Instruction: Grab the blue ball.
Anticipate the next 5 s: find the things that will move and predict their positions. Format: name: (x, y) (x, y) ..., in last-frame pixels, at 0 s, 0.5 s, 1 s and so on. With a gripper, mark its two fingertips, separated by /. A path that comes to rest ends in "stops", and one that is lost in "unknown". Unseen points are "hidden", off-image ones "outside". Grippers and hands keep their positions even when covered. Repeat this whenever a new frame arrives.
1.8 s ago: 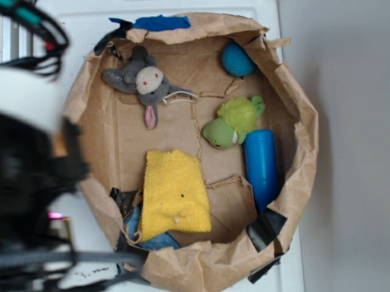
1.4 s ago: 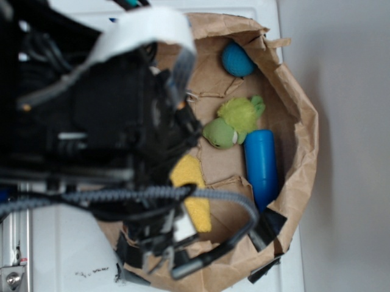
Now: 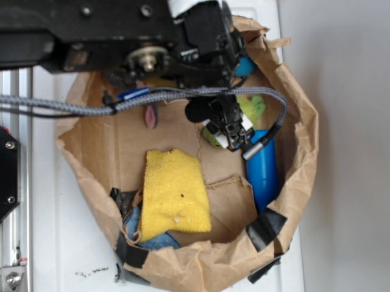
robot's right gripper: (193, 73)/(235, 120) (193, 73)/(235, 120) (193, 76)/(233, 122) (193, 96)/(228, 142) (215, 95)/(253, 135) (217, 97)/(254, 137) (203, 81)/(242, 120) (203, 75)/(247, 105) (198, 76)/(242, 105) (199, 70)/(244, 98) (204, 71)/(250, 96)

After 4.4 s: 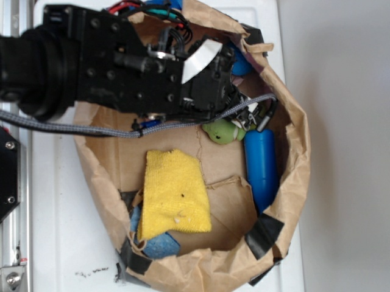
blue ball: (238, 59) (238, 59) (238, 59) (238, 59) (238, 59) (243, 64) (238, 67) (226, 71) hidden hidden hidden
green plush turtle: (233, 120) (235, 120) (234, 121) (234, 123) (235, 122) (233, 125) (225, 130) (219, 135) stops
robot's right gripper: (198, 72)/(243, 101) (203, 72)/(248, 96) (205, 66)/(250, 90) (201, 70)/(245, 93) (207, 69)/(252, 91) (220, 69)/(264, 89) (218, 79)/(247, 94) (216, 83)/(237, 95) (197, 77)/(217, 91) (181, 64)/(201, 82) (177, 100)/(194, 122)

